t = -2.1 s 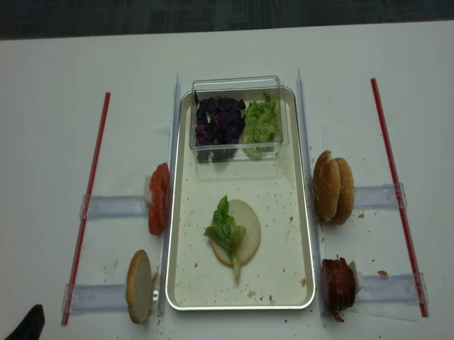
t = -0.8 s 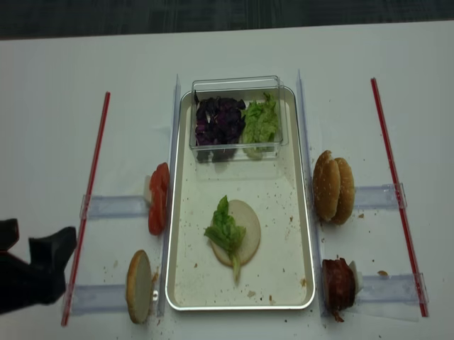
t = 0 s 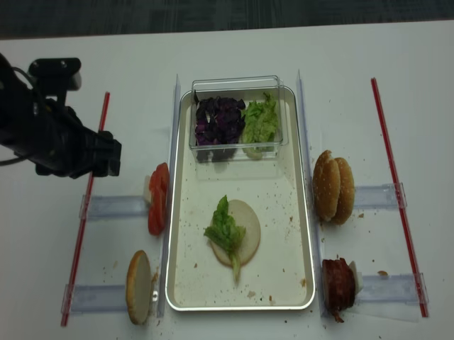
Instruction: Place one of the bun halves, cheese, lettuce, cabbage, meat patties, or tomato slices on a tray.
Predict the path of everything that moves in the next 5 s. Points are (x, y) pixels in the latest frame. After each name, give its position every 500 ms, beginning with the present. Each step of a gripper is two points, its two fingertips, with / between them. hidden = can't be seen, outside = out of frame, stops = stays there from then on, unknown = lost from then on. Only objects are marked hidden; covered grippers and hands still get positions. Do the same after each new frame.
black robot gripper: (116, 175)/(110, 171) (121, 176)/(115, 171) (128, 194)/(118, 188) (161, 200)/(140, 193) (186, 204)/(156, 196) (186, 202)/(155, 193) (185, 199)/(154, 191) (184, 199)/(154, 192) (176, 202)/(154, 196) (173, 201)/(153, 196) (173, 198)/(155, 193)

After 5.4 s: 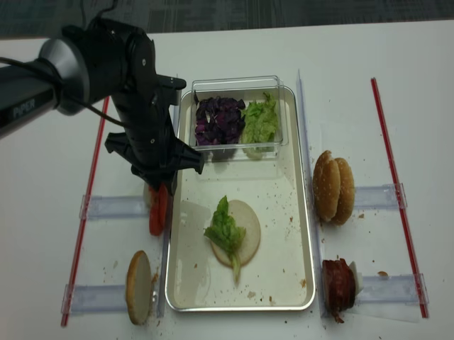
red tomato slice: (162, 196) (161, 196) (160, 196) (160, 190) (160, 184) (162, 182) (182, 191) (207, 192) (226, 196) (236, 209) (241, 223)
black robot gripper: (172, 195)/(157, 191) (168, 194)/(158, 191) (163, 192)/(160, 191) (163, 186)/(159, 186) (162, 181)/(158, 181) (164, 178)/(160, 179) (183, 184)/(179, 186) (206, 185)/(202, 189) (225, 190)/(221, 193) (234, 202)/(230, 206) (239, 215)/(235, 220)

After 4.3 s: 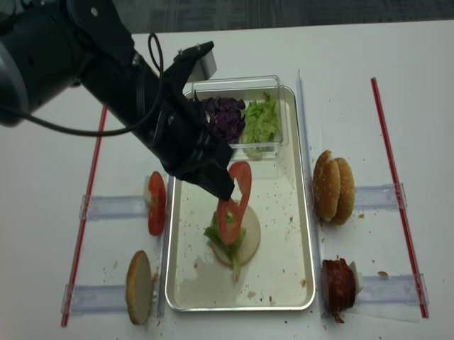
red tomato slice: (234, 203) (239, 217) (244, 231) (239, 231) (235, 220) (235, 220) (236, 222) (236, 224) (236, 226) (235, 228) (233, 229)
black robot gripper: (232, 196)/(228, 200) (237, 209)/(233, 214) (242, 223)/(238, 227) (236, 222)/(232, 226) (232, 212)/(228, 216) (233, 211)/(230, 216) (234, 212)/(231, 217) (234, 213)/(230, 218) (233, 216)/(229, 221) (234, 217)/(227, 223) (239, 213)/(220, 223)

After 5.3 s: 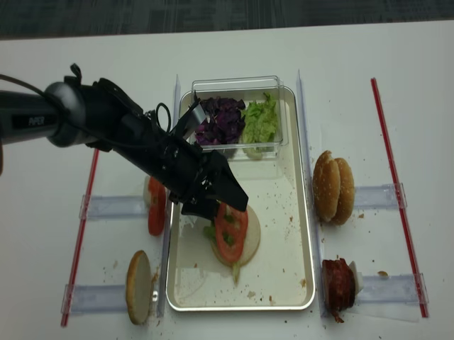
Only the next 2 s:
black robot gripper: (245, 208)/(215, 220) (245, 205)/(216, 217) (244, 195)/(219, 205) (238, 185)/(210, 191) (233, 177)/(203, 182)

